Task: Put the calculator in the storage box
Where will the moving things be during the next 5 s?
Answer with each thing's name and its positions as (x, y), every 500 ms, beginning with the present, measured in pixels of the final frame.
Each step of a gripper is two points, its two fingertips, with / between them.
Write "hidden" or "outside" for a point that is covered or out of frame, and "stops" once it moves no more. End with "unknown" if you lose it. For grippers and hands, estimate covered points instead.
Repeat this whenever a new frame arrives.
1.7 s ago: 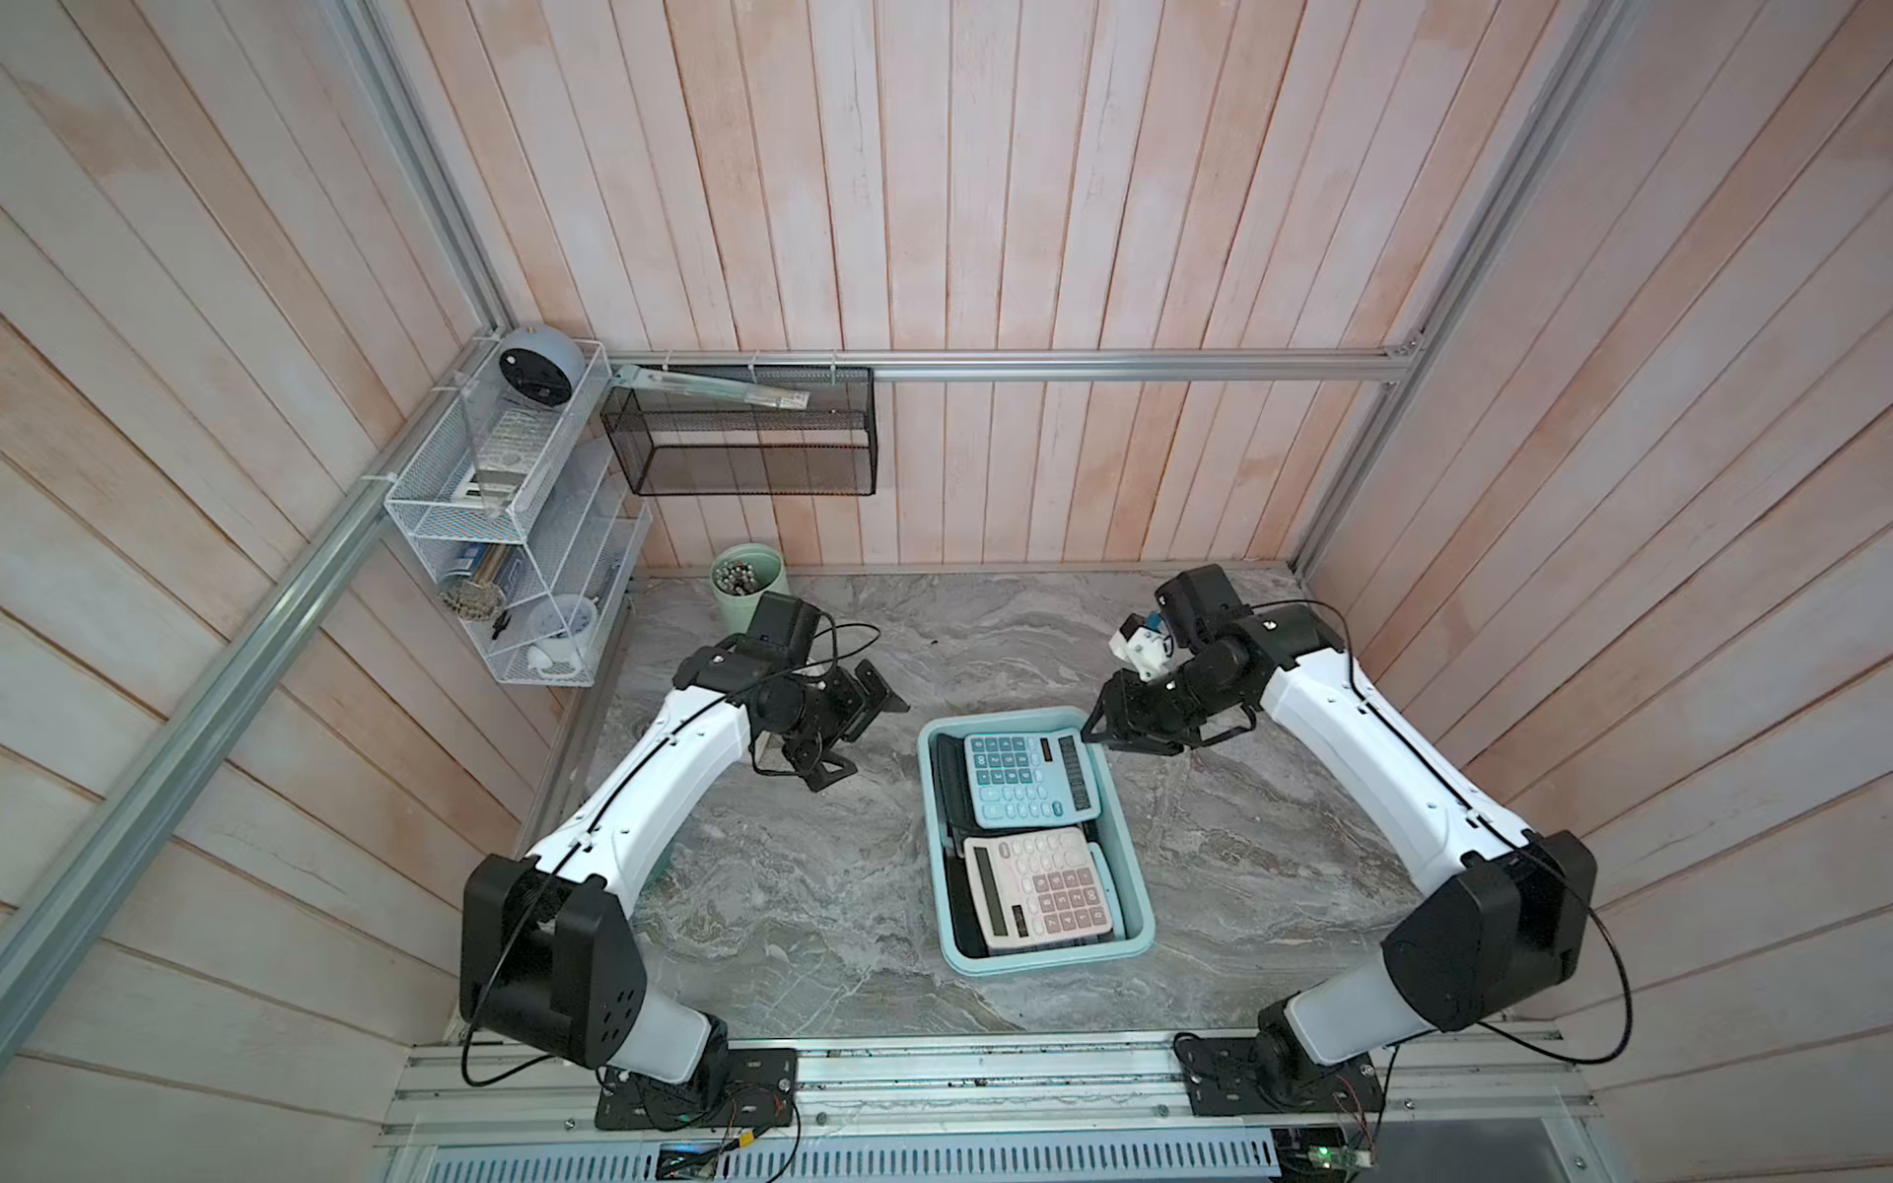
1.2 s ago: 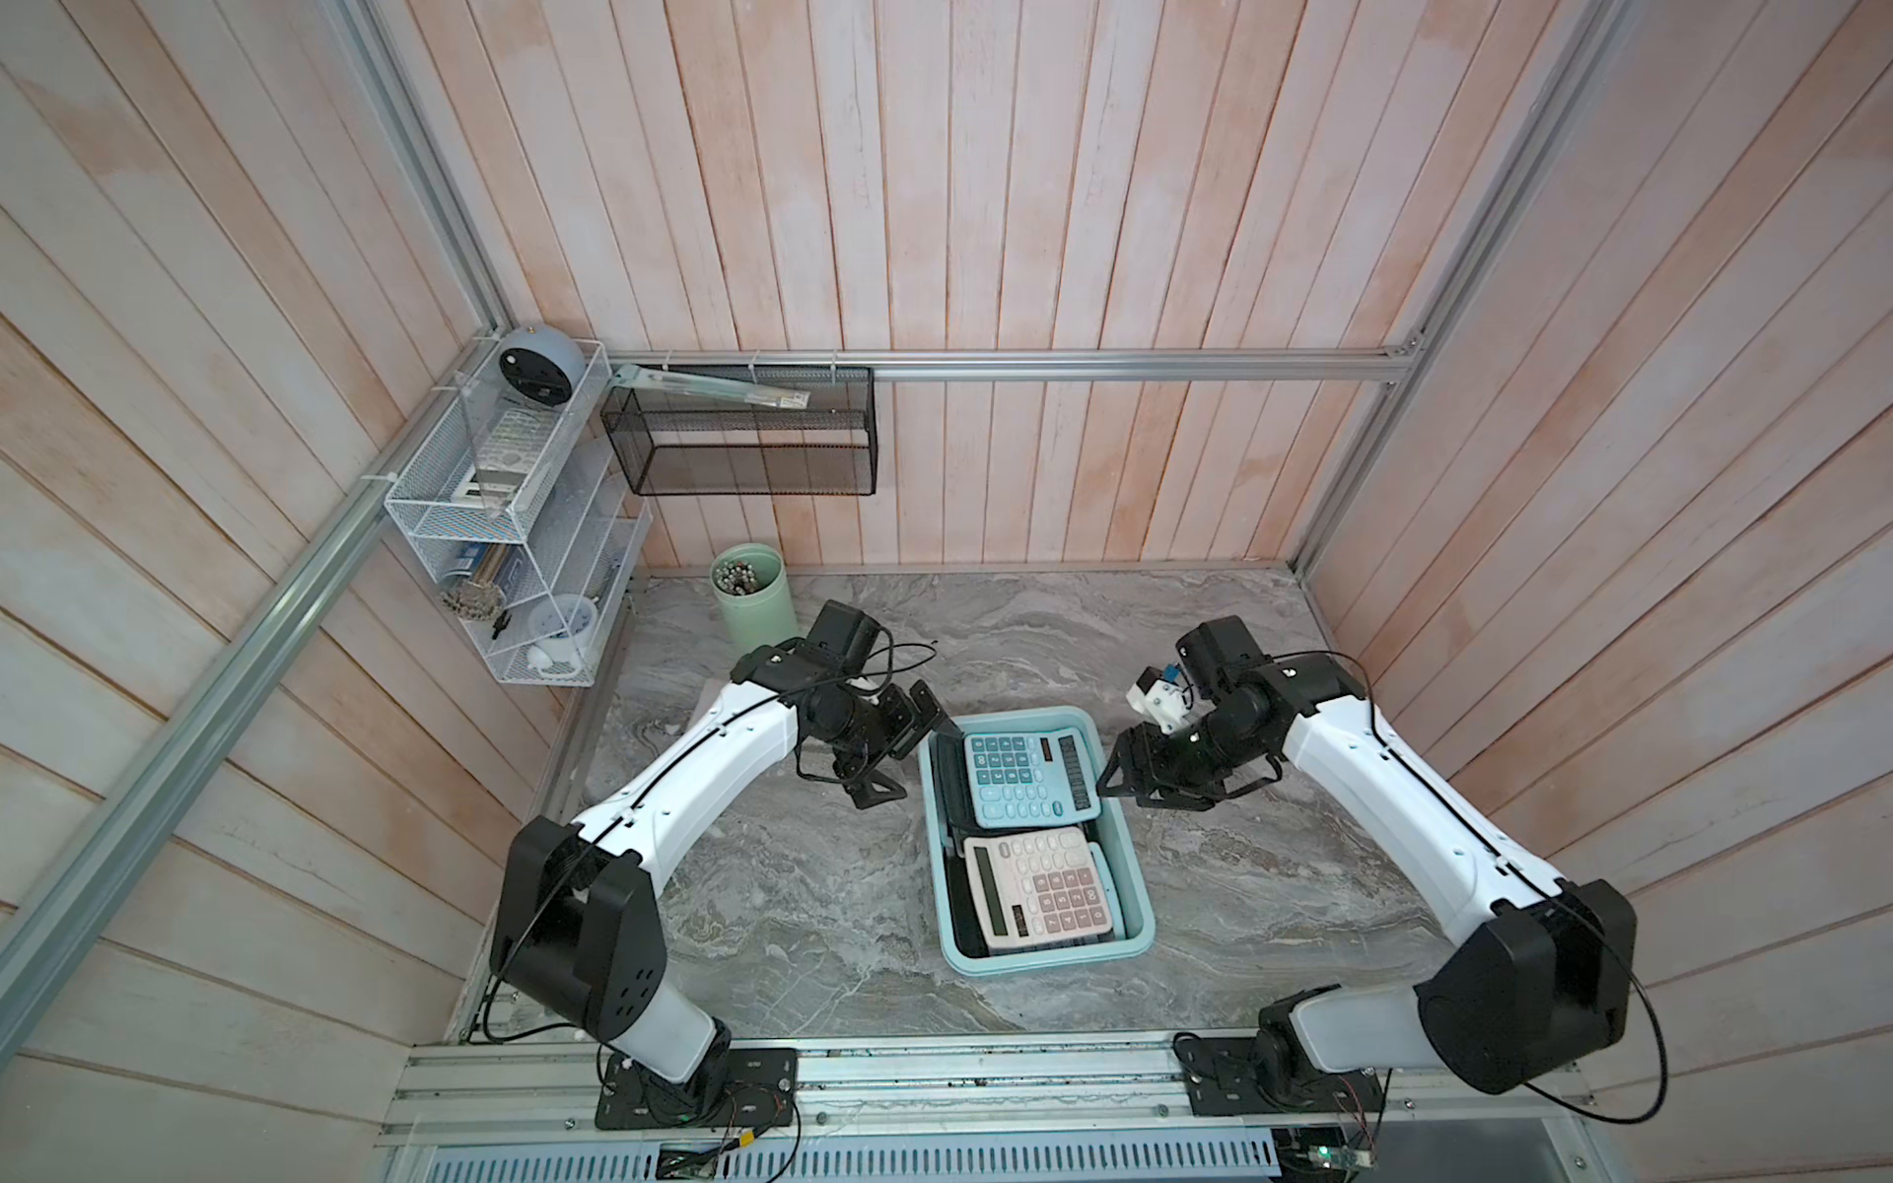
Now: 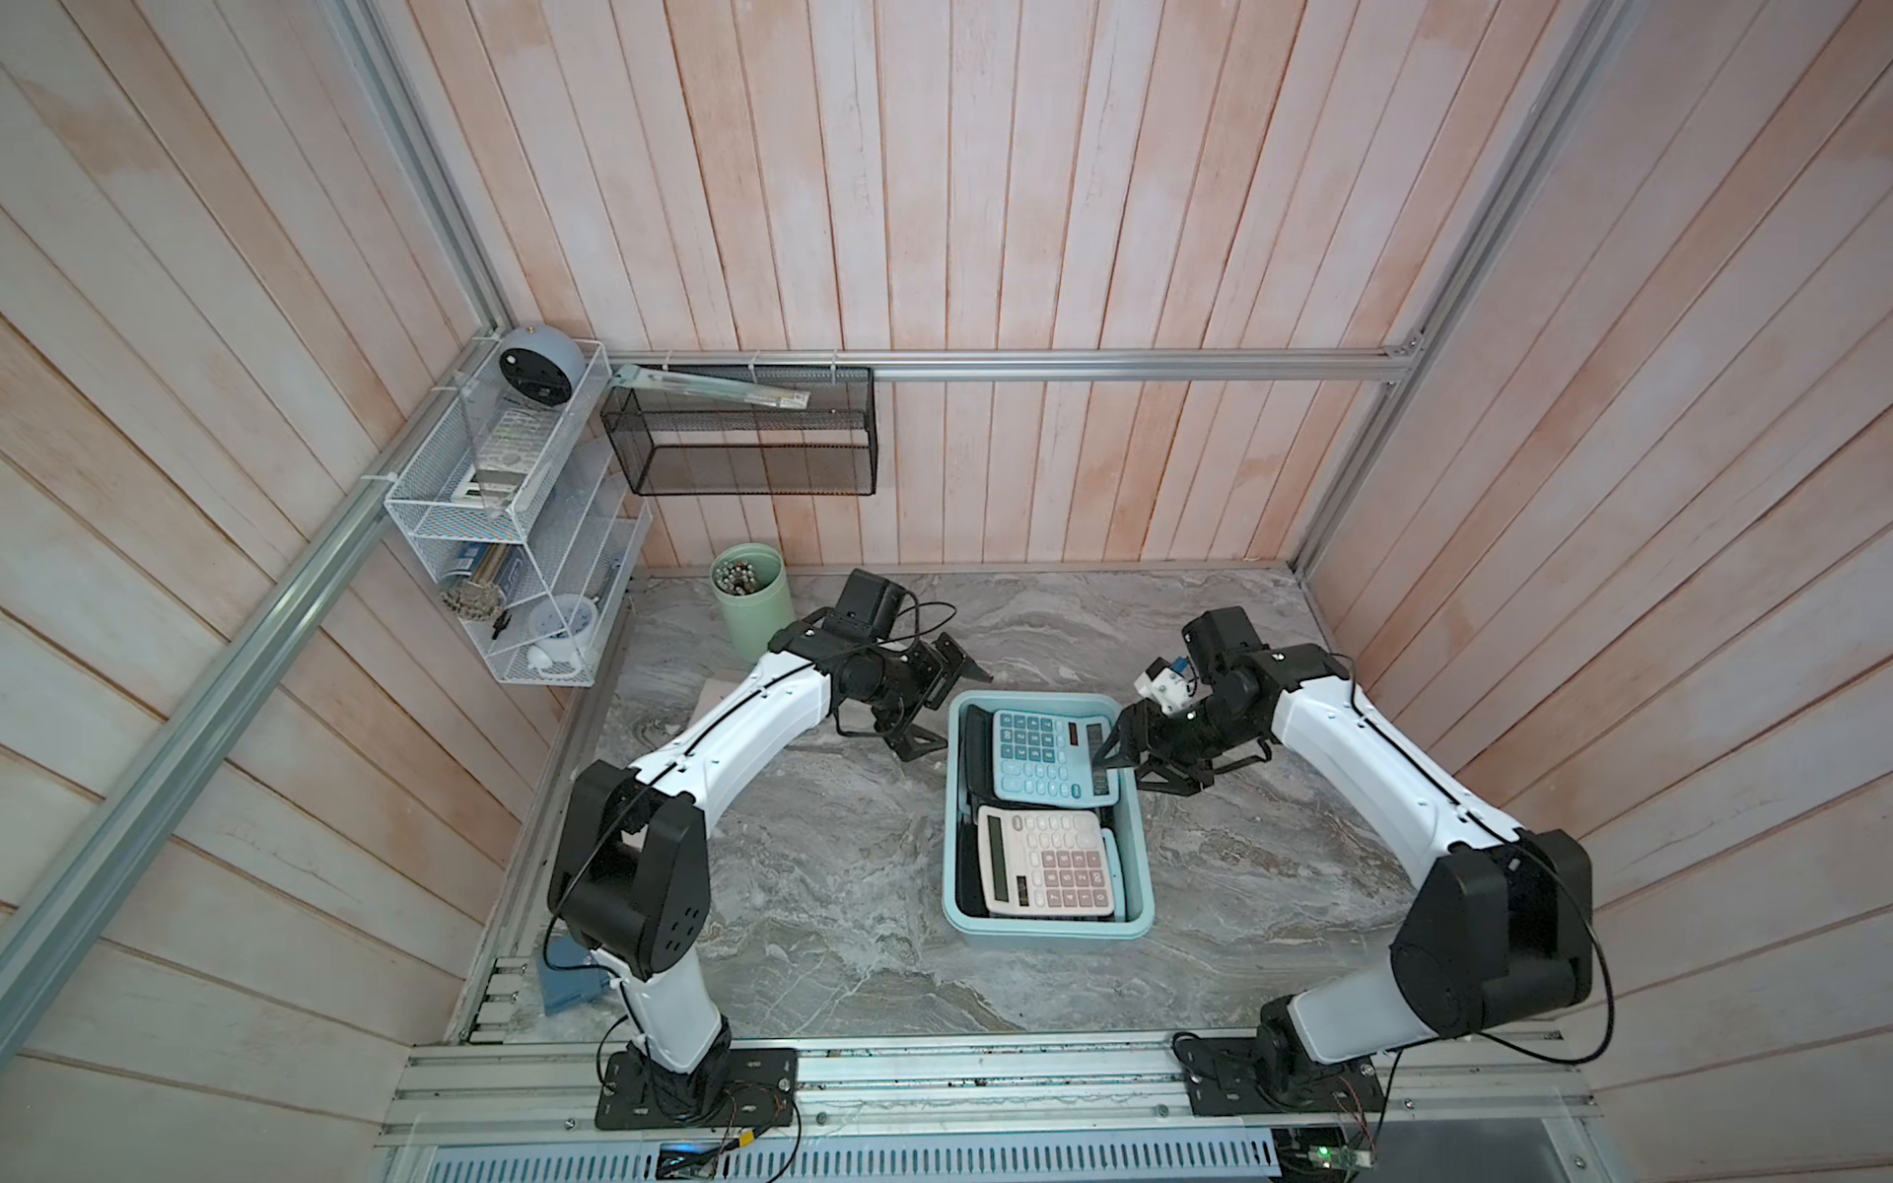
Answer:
pink calculator: (734, 719) (734, 719) (734, 719) (734, 719) (735, 719) (743, 719) (751, 719) (758, 719) (765, 719) (785, 710) (799, 704)
robot's left gripper: (949, 742)/(991, 679) (917, 712)/(966, 655) (731, 690)/(791, 651) (686, 698)/(747, 665) (679, 725)/(735, 686) (686, 741)/(735, 695) (734, 768)/(780, 718) (705, 753)/(742, 698) (725, 739)/(751, 696) (781, 742)/(811, 705) (744, 751)/(768, 705)
robot's right gripper: (1094, 763)/(1128, 782) (1114, 711)/(1147, 732) (1076, 669)/(1106, 687) (994, 631)/(1021, 648) (960, 624)/(986, 641) (949, 627)/(974, 644) (927, 638)/(951, 654) (883, 644)/(902, 663) (847, 670)/(866, 688) (826, 683)/(846, 699) (836, 697)/(855, 711)

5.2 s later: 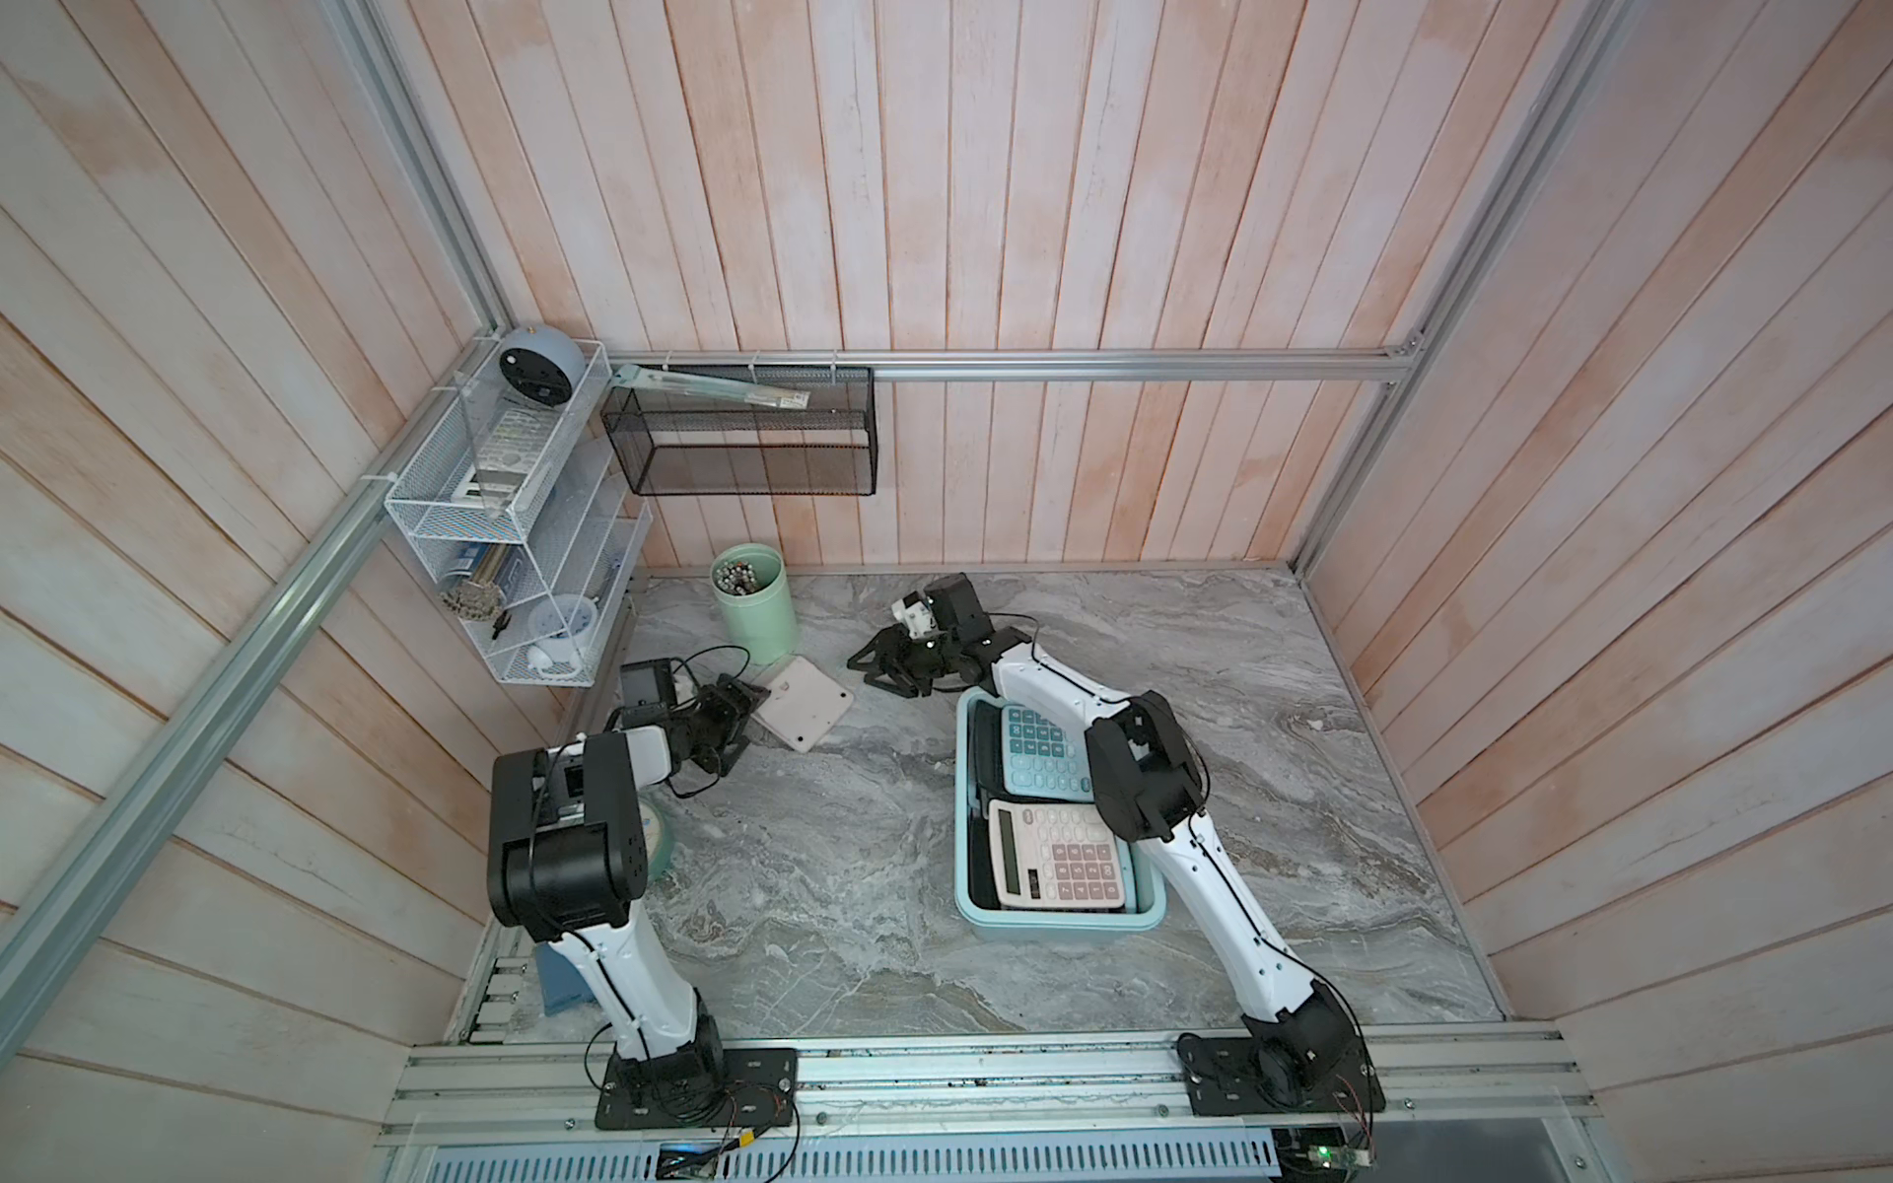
robot's left gripper: (747, 739)/(767, 693) (759, 722)/(773, 681) (783, 723)/(796, 685) (797, 722)/(801, 706) (799, 711)/(799, 711) (782, 733)/(792, 702) (772, 755)/(790, 706) (782, 732)/(796, 688) (792, 723)/(800, 681) (807, 712)/(808, 696) (806, 704)/(806, 695)
robot's right gripper: (846, 664)/(863, 679) (847, 644)/(863, 662) (828, 682)/(844, 697) (824, 711)/(840, 724) (846, 692)/(861, 706) (839, 612)/(851, 627) (862, 622)/(874, 638) (856, 660)/(870, 673) (846, 658)/(857, 670) (835, 685)/(847, 697) (852, 683)/(865, 697)

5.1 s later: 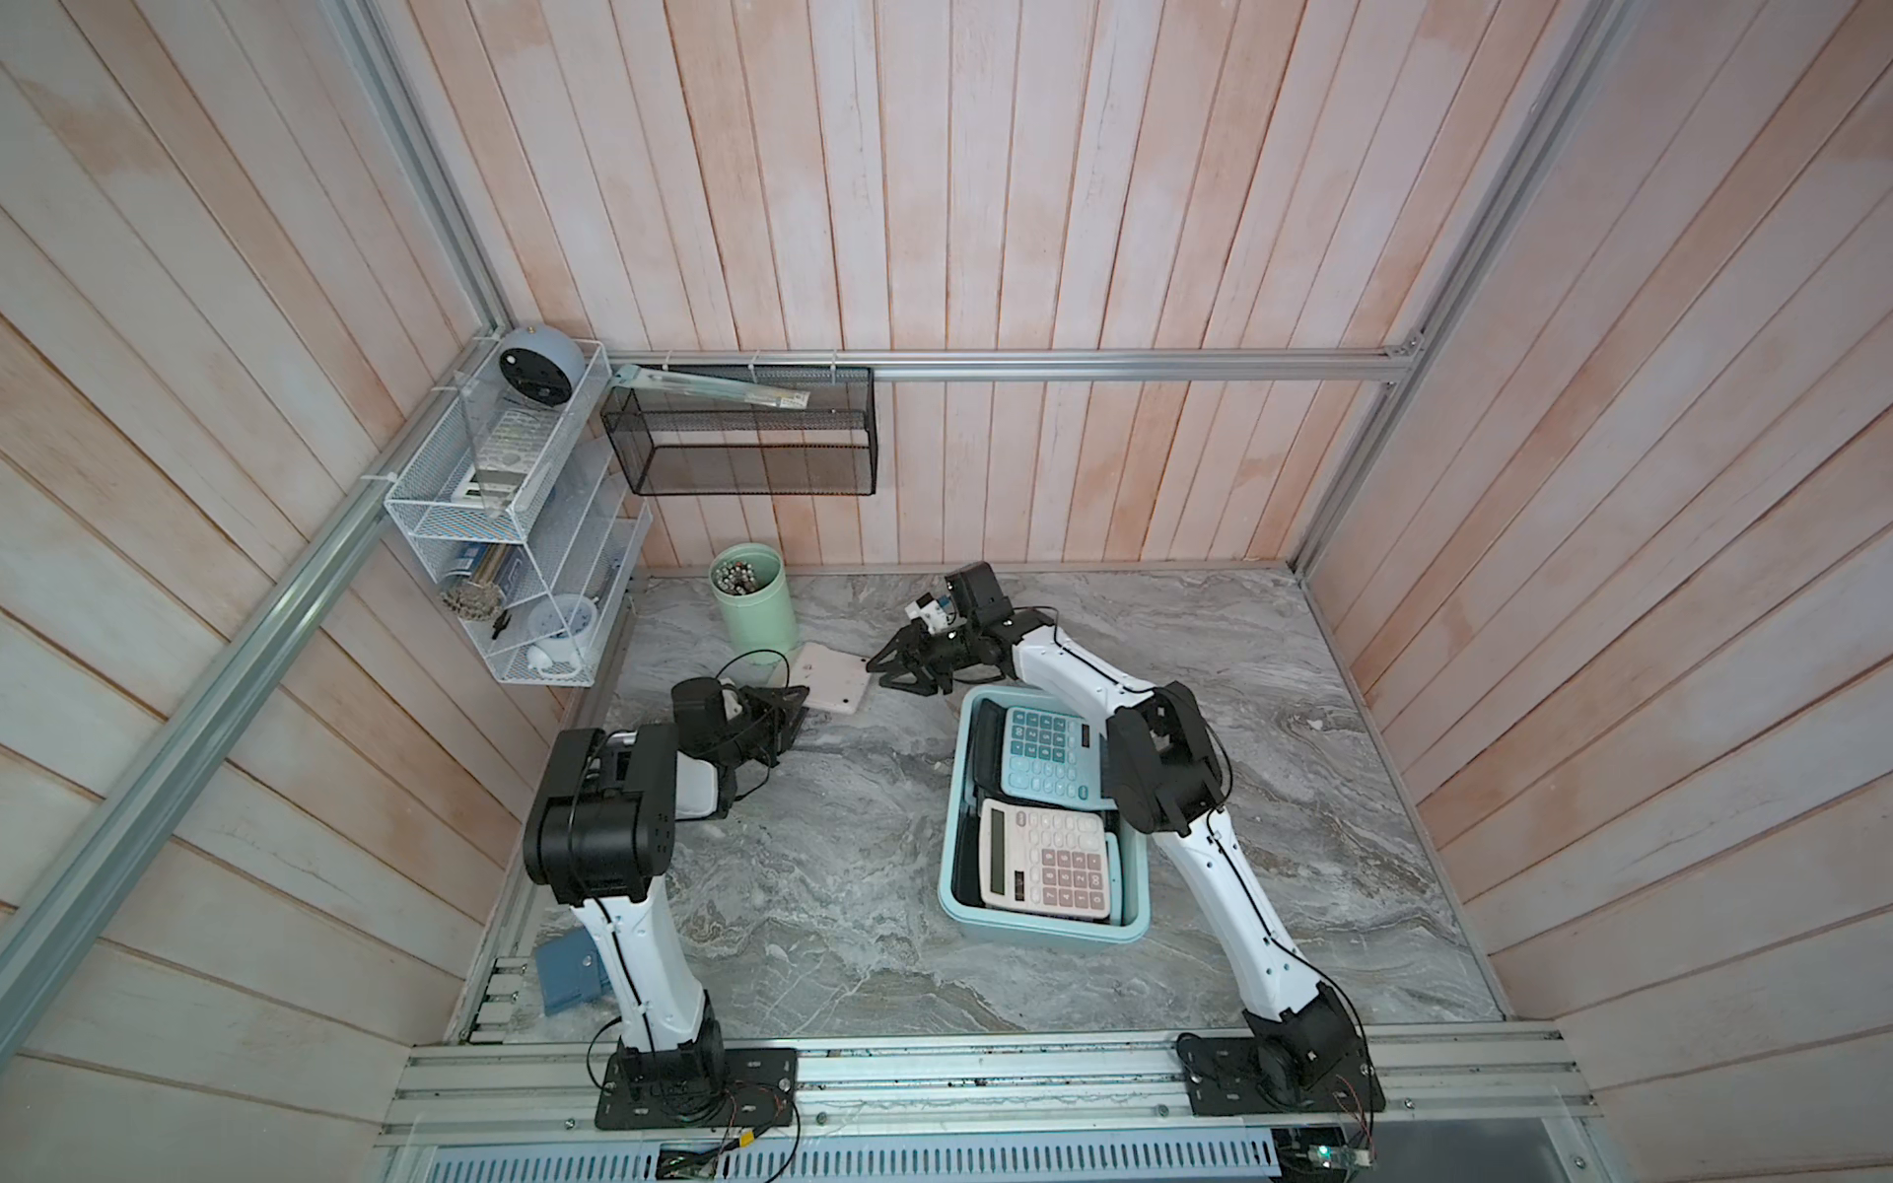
pink calculator: (828, 680) (813, 703) (808, 713) (808, 713) (841, 708) (858, 707) (870, 707) (893, 710) (899, 703) (897, 684) (901, 671)
robot's left gripper: (805, 701)/(805, 693) (801, 693)/(802, 691) (786, 727)/(797, 708) (746, 715)/(769, 683) (789, 742)/(810, 711) (803, 689)/(827, 657) (821, 709)/(851, 683) (858, 720)/(885, 692) (872, 705)/(885, 676) (883, 668)/(886, 646) (892, 666)/(893, 655)
robot's right gripper: (865, 667)/(878, 682) (878, 604)/(891, 621) (933, 557)/(945, 576) (897, 593)/(911, 611) (898, 615)/(914, 631) (917, 614)/(933, 631) (919, 632)/(938, 651) (947, 688)/(973, 710) (914, 697)/(930, 719) (914, 661)/(925, 685) (913, 653)/(924, 677)

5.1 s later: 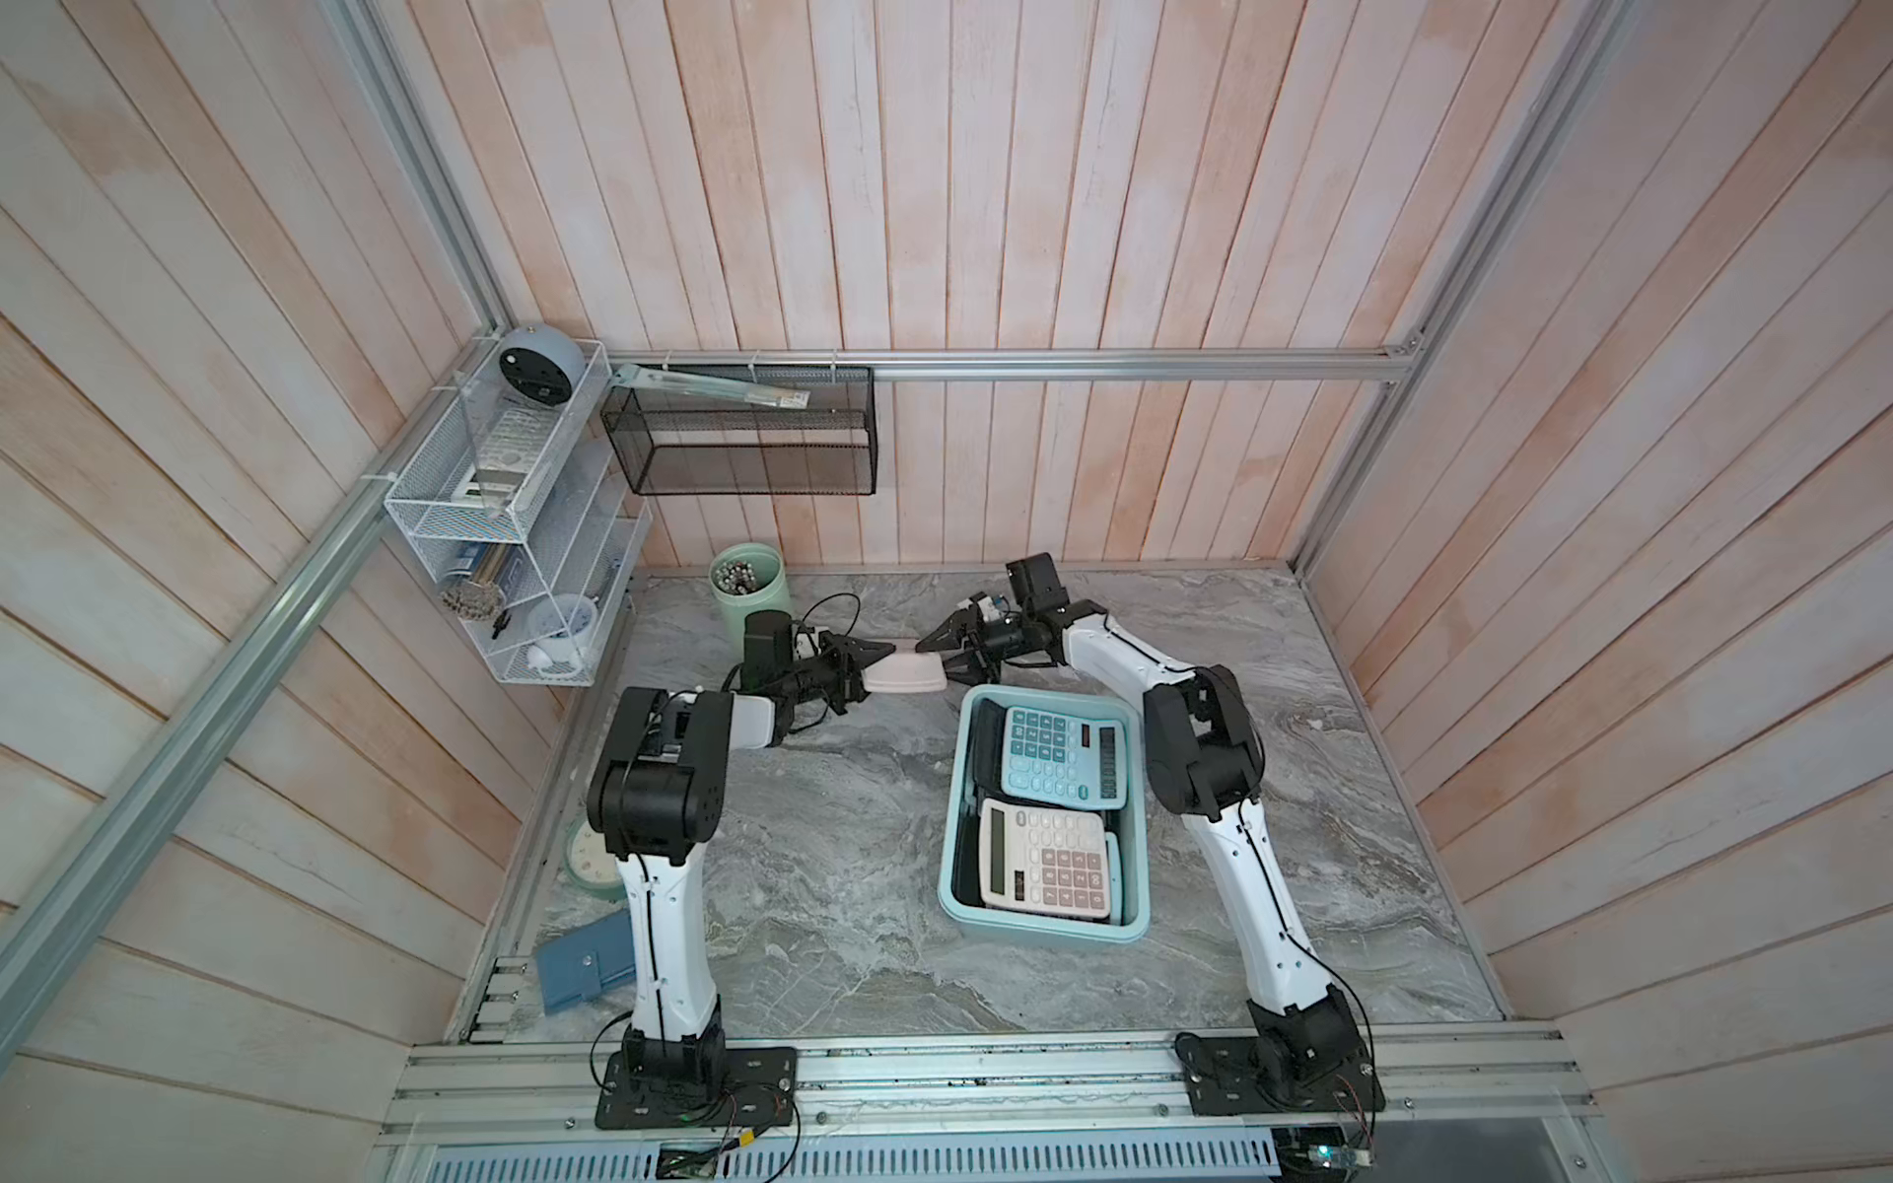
pink calculator: (902, 668) (890, 636) (874, 642) (871, 670) (878, 690) (890, 692) (902, 695) (1028, 748) (1060, 825) (1050, 861) (1050, 861)
robot's left gripper: (893, 662)/(893, 651) (880, 631)/(879, 618) (859, 635)/(860, 620) (859, 676)/(861, 660) (861, 702)/(863, 686) (870, 713)/(872, 697) (871, 689)/(885, 605) (843, 669)/(866, 588) (847, 693)/(877, 618) (853, 710)/(886, 639) (900, 746)/(944, 681)
robot's right gripper: (914, 648)/(927, 672) (934, 598)/(955, 625) (949, 620)/(993, 617) (921, 698)/(960, 643) (903, 733)/(923, 681) (897, 713)/(900, 703) (938, 691)/(945, 681) (1089, 743)/(1100, 738) (1092, 843)/(1104, 843) (1095, 868)/(1132, 876) (1136, 796)/(1180, 821)

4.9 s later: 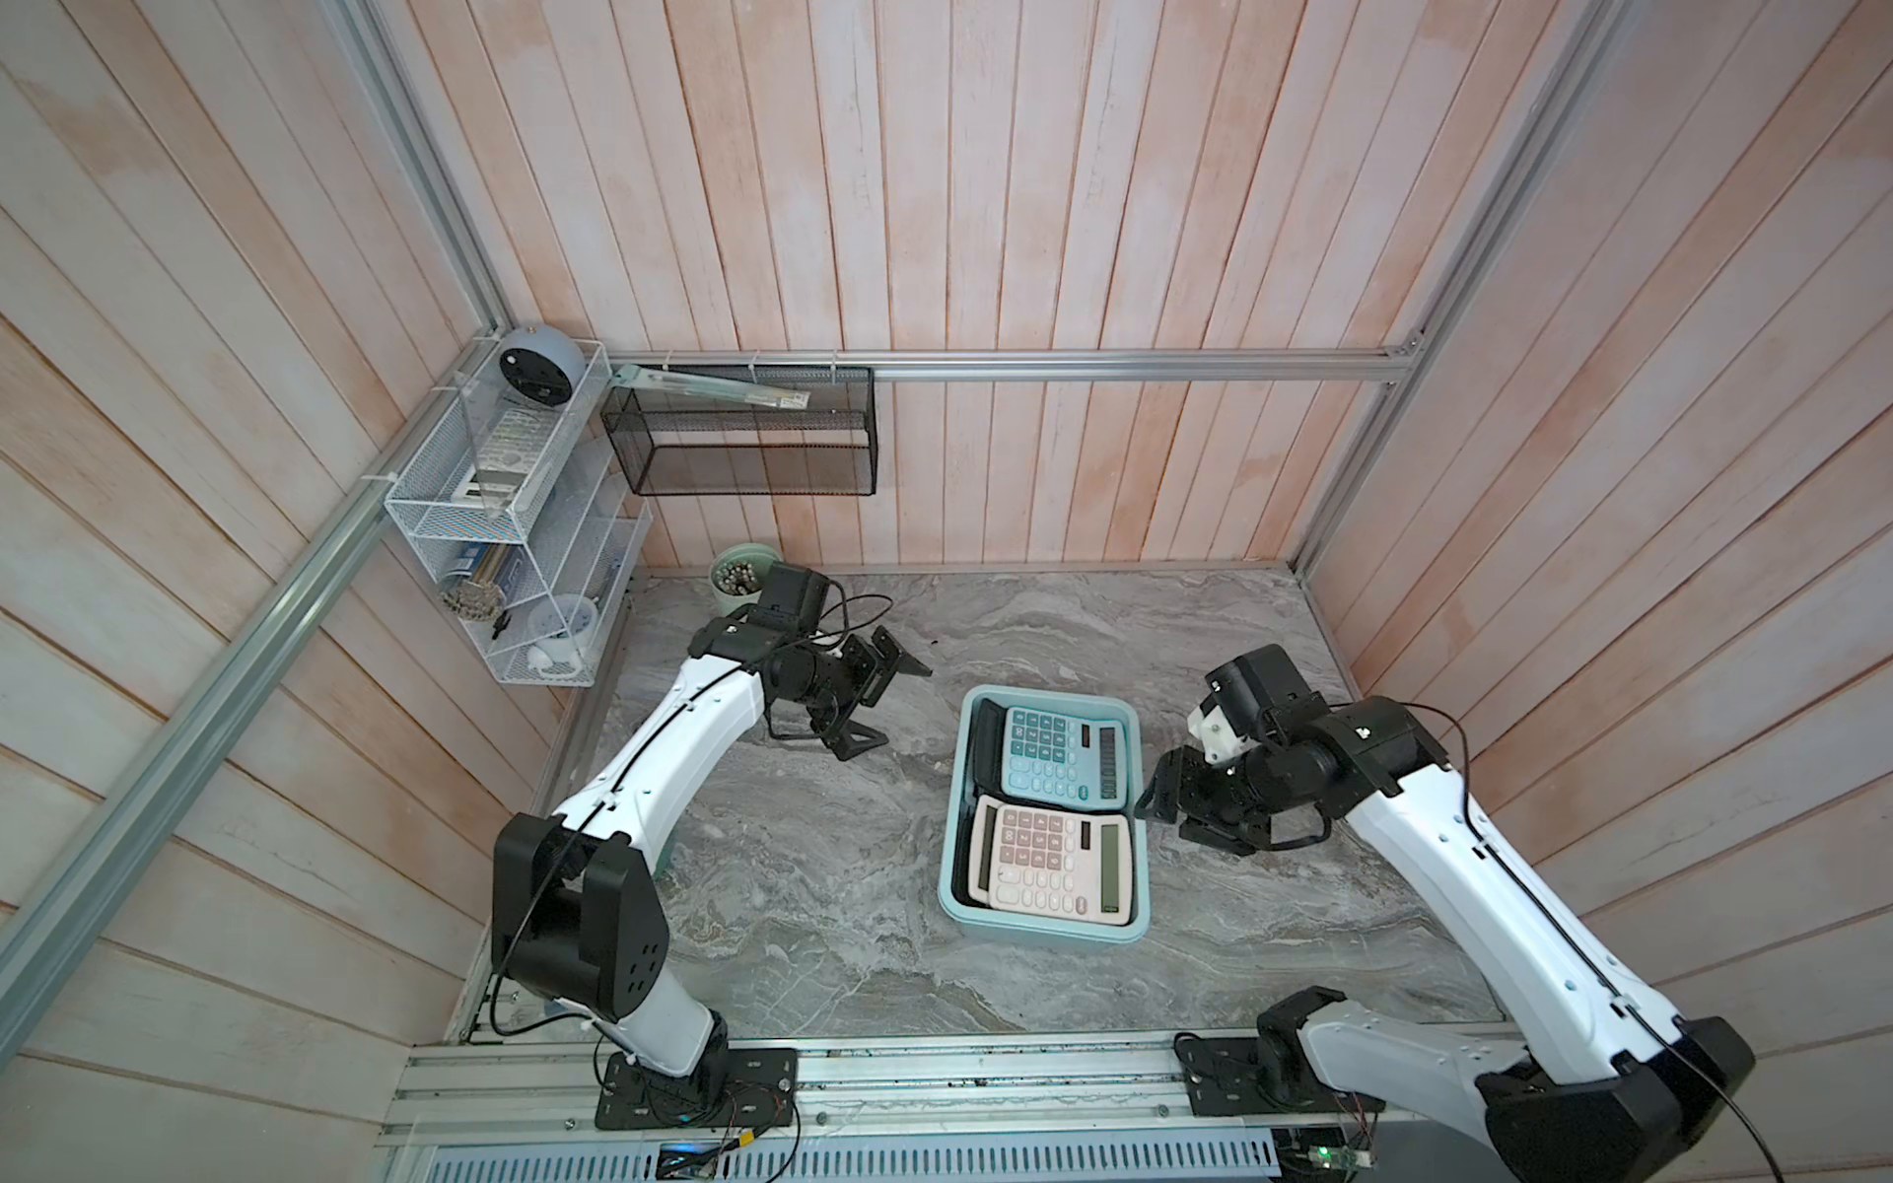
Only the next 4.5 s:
robot's left gripper: (888, 738)/(929, 672) (920, 757)/(965, 696) (919, 763)/(964, 702) (909, 756)/(955, 696) (824, 709)/(889, 661) (759, 754)/(831, 724) (710, 721)/(784, 696) (677, 751)/(749, 732) (677, 733)/(746, 716) (681, 725)/(752, 710)
robot's right gripper: (1137, 811)/(1182, 832) (1095, 774)/(1135, 800) (1051, 753)/(1089, 773) (1069, 761)/(1115, 781) (1135, 716)/(1207, 725) (1163, 742)/(1235, 739) (1237, 729)/(1312, 751) (1252, 752)/(1319, 783) (1203, 738)/(1271, 751) (1196, 716)/(1265, 726)

